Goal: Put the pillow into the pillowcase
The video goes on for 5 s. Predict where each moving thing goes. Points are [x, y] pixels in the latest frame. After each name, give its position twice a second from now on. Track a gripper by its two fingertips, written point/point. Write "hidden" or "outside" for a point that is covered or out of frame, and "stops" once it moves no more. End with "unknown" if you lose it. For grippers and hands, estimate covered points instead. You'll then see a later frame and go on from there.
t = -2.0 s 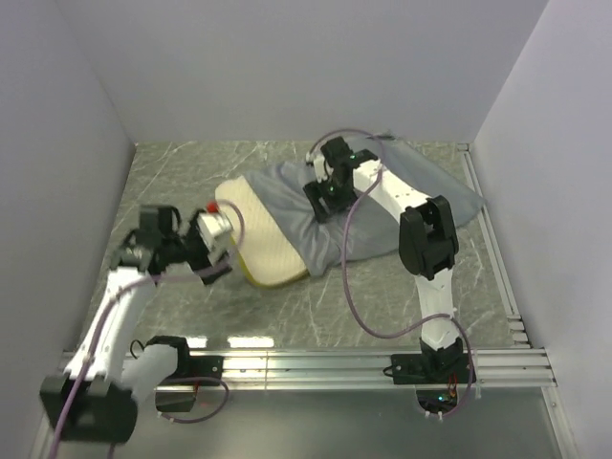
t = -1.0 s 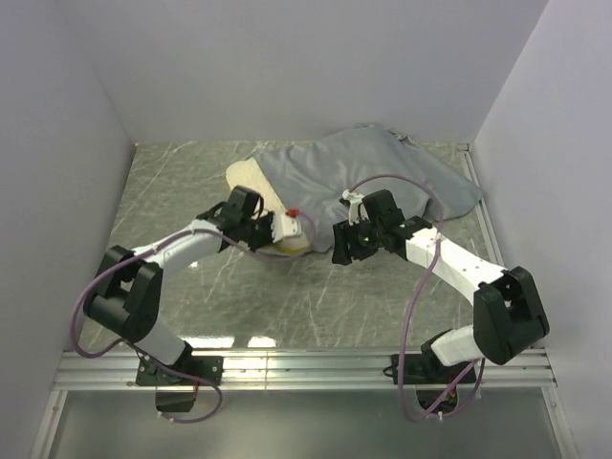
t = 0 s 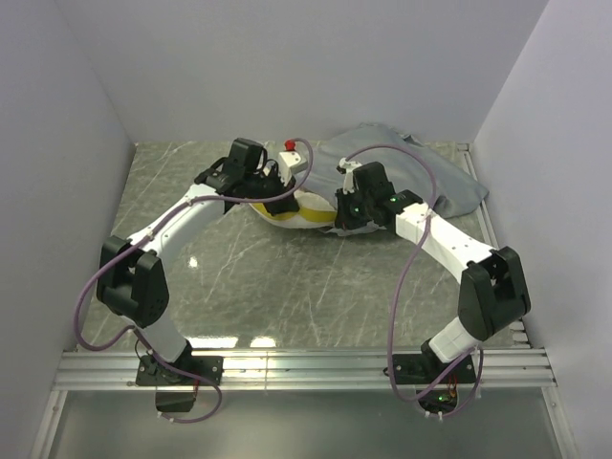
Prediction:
cream and yellow pillow: [337, 184] [354, 199] [362, 205] [371, 202] [371, 207] [367, 218] [352, 219] [330, 218] stops
grey pillowcase: [385, 179] [399, 194] [405, 204] [408, 201] [405, 203] [400, 207] [374, 197] [340, 186] [340, 186] stops
robot's left gripper: [300, 208]/[300, 208] [305, 228]/[305, 228] [306, 238]/[306, 238] [329, 233]/[329, 233] [304, 236]/[315, 245] [274, 193]/[283, 203] [276, 249]/[282, 267] [233, 230]/[245, 248] [249, 218]/[256, 233] [259, 227]/[259, 227] [257, 225]/[257, 225]
robot's right gripper: [335, 224]/[335, 224] [329, 232]/[329, 232] [332, 260]/[332, 260] [304, 254]/[304, 254] [352, 241]/[369, 235] [380, 266]/[397, 263] [373, 231]/[389, 226] [392, 252]/[409, 245] [385, 277]/[397, 270] [382, 267]/[387, 264] [385, 252]/[385, 252]

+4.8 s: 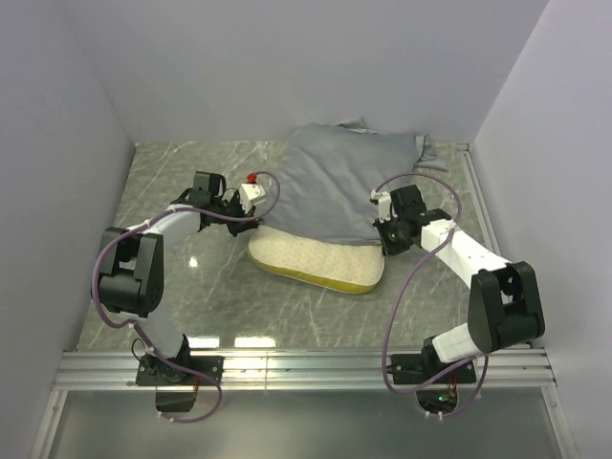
cream and yellow pillow: [329, 218] [329, 218] [330, 213] [324, 199] [318, 180] [290, 184] [258, 219] [251, 234] [245, 250] [284, 228] [295, 222]
grey pillowcase: [339, 182] [339, 180] [341, 175] [340, 170] [329, 189] [289, 219] [279, 224] [299, 231] [295, 243] [307, 202] [313, 189]
robot's left gripper: [259, 226]/[259, 226] [257, 226]/[257, 226] [253, 218]/[253, 218] [239, 167]/[239, 167] [237, 193]/[237, 193] [198, 118]/[198, 118] [200, 118]/[200, 118] [206, 162]/[206, 162] [188, 213]/[188, 213] [232, 229]/[232, 229] [240, 231]/[240, 231]
robot's right gripper: [384, 252]/[384, 252] [384, 251]/[390, 249] [388, 244]/[388, 244] [406, 185]/[406, 185] [419, 155]/[419, 155] [454, 122]/[454, 122] [385, 212]/[394, 209] [353, 259]/[361, 252] [323, 278]/[333, 271] [365, 187]/[381, 184] [371, 290]/[388, 275]

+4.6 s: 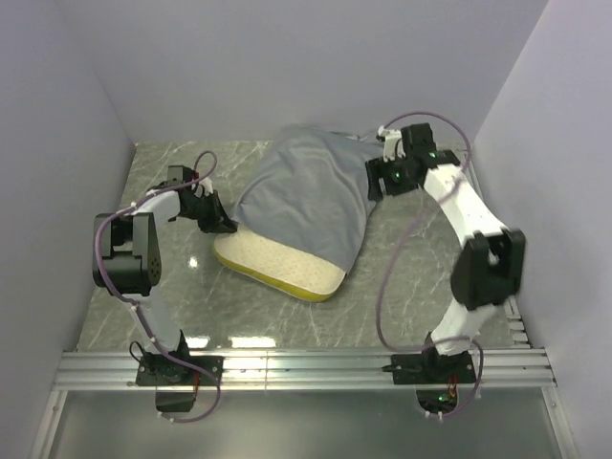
cream and yellow pillow: [295, 222] [295, 222] [296, 222] [298, 220] [316, 190] [320, 182] [318, 197] [321, 204] [316, 228] hidden hidden
grey pillowcase: [310, 191] [314, 189] [317, 186] [318, 184] [339, 166] [323, 211] [323, 224] [321, 195] [312, 198] [360, 178] [400, 179]
robot's left gripper: [236, 230]/[236, 230] [240, 232]/[240, 232] [240, 231]/[240, 231] [236, 231]/[236, 231] [232, 188]/[232, 188] [204, 115]/[204, 115] [192, 112]/[192, 112] [168, 68]/[168, 68] [119, 48]/[119, 48] [151, 9]/[151, 9] [175, 42]/[191, 40]
robot's right gripper: [368, 198]/[390, 191] [362, 290]/[378, 274] [349, 275]/[357, 269] [363, 260]/[363, 260] [382, 194]/[382, 194] [429, 141]/[429, 141] [436, 143]/[436, 143] [455, 122]/[455, 122] [475, 127]/[475, 127] [506, 57]/[506, 57] outside

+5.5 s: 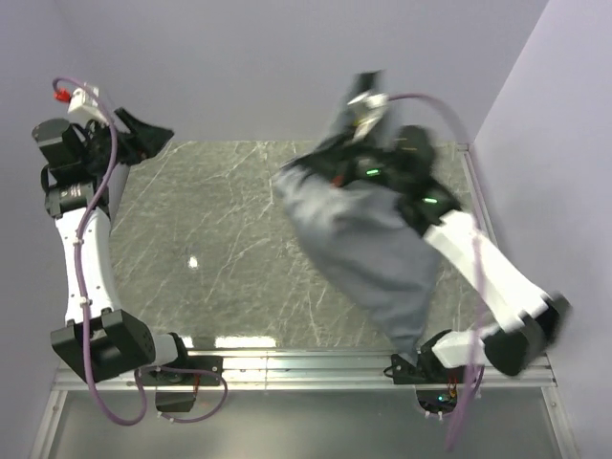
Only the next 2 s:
grey pillowcase: [367, 231] [316, 249] [316, 247] [309, 231] [305, 217]
robot's left gripper: [153, 137]/[172, 131] [156, 171]/[180, 170] [231, 217]/[251, 221] [219, 229]/[240, 227] [175, 166]/[204, 165]
robot's right gripper: [300, 159]/[300, 159] [266, 196]/[286, 175] [374, 263]/[398, 247] [373, 240]/[396, 226] [390, 186]/[419, 172]

